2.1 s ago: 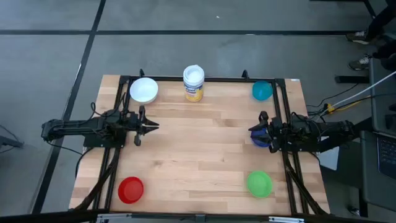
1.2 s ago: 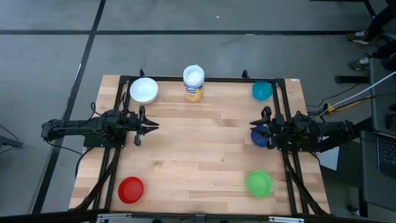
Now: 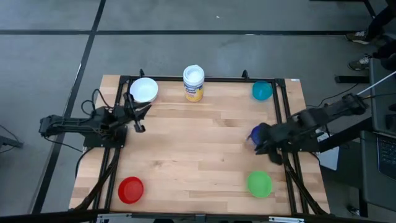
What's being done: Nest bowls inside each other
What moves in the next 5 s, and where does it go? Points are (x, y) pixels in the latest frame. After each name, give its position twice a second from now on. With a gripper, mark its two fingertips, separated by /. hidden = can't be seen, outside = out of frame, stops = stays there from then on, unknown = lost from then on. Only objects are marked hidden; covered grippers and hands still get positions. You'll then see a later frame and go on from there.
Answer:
green bowl: (259, 184) (260, 184) (259, 184) (256, 183) (252, 183) (216, 137) (203, 116) (198, 111) (195, 105) (192, 101) (179, 87)
robot's left gripper: (151, 103)/(152, 105) (165, 120)/(166, 123) (169, 140)/(170, 142) (164, 148)/(165, 151) (163, 142)/(164, 144) (178, 125)/(178, 127) (190, 122)/(191, 124) (188, 113)/(191, 116) (185, 105)/(189, 107) (183, 99)/(183, 99) (167, 81)/(167, 81)
robot's right gripper: (256, 155)/(255, 152) (258, 173)/(258, 170) (257, 179)/(257, 172) (256, 178)/(256, 170) (249, 171)/(249, 170) (222, 123)/(222, 123) (209, 106)/(209, 106) (204, 99)/(204, 99) (201, 96)/(201, 96) (196, 102)/(197, 100) (190, 122)/(193, 113)

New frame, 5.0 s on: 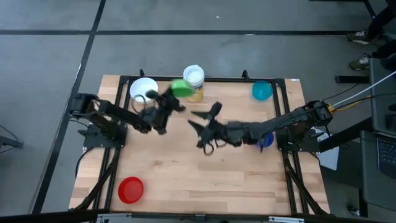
green bowl: (182, 88) (142, 73) (154, 92) (153, 81) (150, 69) (149, 73) (143, 86) (147, 87) (146, 88) stops
robot's left gripper: (170, 84)/(170, 84) (128, 70)/(128, 70) (143, 85)/(143, 85) (131, 77)/(131, 77) (142, 66)/(142, 66) (140, 73)/(140, 73) (132, 85)/(132, 85) (137, 90)/(137, 90) (137, 88)/(139, 88) (152, 101)/(154, 102) (141, 163)/(142, 166)
robot's right gripper: (189, 120)/(192, 112) (208, 153)/(209, 145) (232, 188)/(230, 180) (247, 204)/(244, 196) (255, 212)/(252, 203) (267, 222)/(263, 213) outside outside outside outside outside

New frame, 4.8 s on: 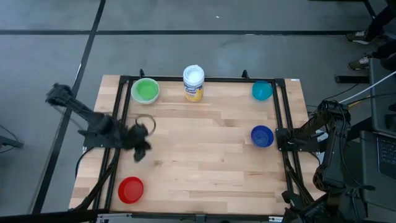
red bowl: (131, 190) (131, 190) (131, 190) (133, 187) (165, 158) (161, 109) (147, 86) (145, 85) (143, 89) stops
robot's left gripper: (151, 147)/(151, 150) (130, 169)/(130, 173) (137, 175)/(137, 179) (139, 174)/(139, 179) (165, 153)/(165, 153) (152, 92)/(152, 92) (137, 84)/(137, 84) (135, 83)/(136, 83) (133, 80)/(136, 80) (152, 77)/(154, 77) (135, 87)/(135, 87)

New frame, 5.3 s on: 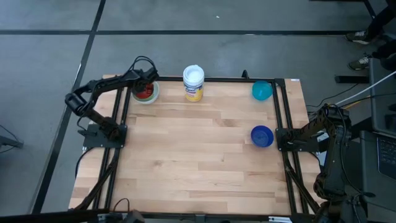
dark blue bowl: (262, 136) (262, 136) (262, 136) (262, 136) (262, 136) (261, 136) (252, 137) (232, 133) (215, 136) (208, 147) (205, 161)
robot's left gripper: (133, 87)/(133, 87) (158, 81)/(158, 81) (203, 148)/(203, 149) (191, 171)/(191, 172) (177, 169)/(177, 169) (163, 158)/(163, 158) (162, 157)/(162, 157) (166, 135)/(166, 136) (176, 131)/(177, 132) (184, 150)/(183, 152) (189, 160)/(187, 163)
robot's right gripper: outside outside (265, 201)/(268, 192) (240, 177)/(241, 172) (261, 158)/(262, 154) (259, 148)/(261, 142) (255, 147)/(256, 143) (224, 152)/(224, 151) (216, 143)/(216, 143) (211, 165)/(211, 165) (211, 178)/(211, 178)

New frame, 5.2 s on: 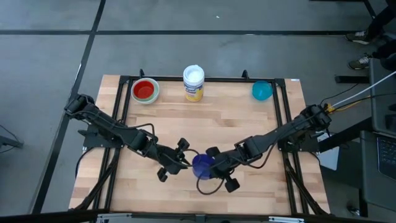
dark blue bowl: (204, 167) (203, 167) (202, 165) (195, 148) (170, 111) (148, 92) (143, 89) stops
robot's left gripper: (190, 165)/(188, 167) (192, 164)/(190, 167) (194, 166)/(193, 167) (191, 156)/(191, 156) (171, 123)/(171, 123) (149, 95)/(149, 95) (150, 92)/(150, 92) (147, 87)/(149, 89) (148, 88)/(150, 90) (147, 92)/(149, 93) (148, 94)/(148, 94)
robot's right gripper: (210, 177)/(210, 177) (208, 177)/(208, 177) (208, 178)/(208, 178) (206, 180)/(202, 173) (215, 190)/(209, 180) (223, 197)/(219, 190) (227, 202)/(222, 193) (225, 200)/(221, 190) stops

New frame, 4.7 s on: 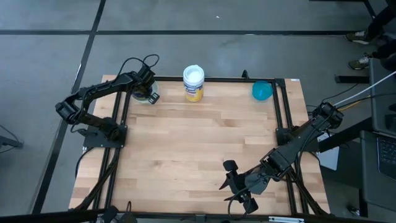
teal bowl: (262, 90) (262, 90) (262, 90) (262, 90) (262, 90) (262, 90) (262, 90) (262, 90) (259, 97) (246, 114) (237, 138)
robot's left gripper: (149, 92)/(149, 92) (150, 92)/(150, 93) (156, 85)/(160, 89) (161, 107)/(161, 114) (158, 140)/(158, 148) (158, 144)/(158, 152) (158, 143)/(158, 151) (158, 143)/(158, 151) (158, 143)/(158, 151) (159, 138)/(161, 145) (160, 142)/(162, 149)
robot's right gripper: (225, 200)/(220, 190) (224, 199)/(220, 190) (224, 197)/(220, 187) (237, 154)/(237, 147) (252, 118)/(255, 115) (258, 104)/(263, 100) (258, 99)/(263, 96) (254, 97)/(259, 93) (252, 102)/(252, 102) (242, 124)/(242, 124) (240, 148)/(240, 148)

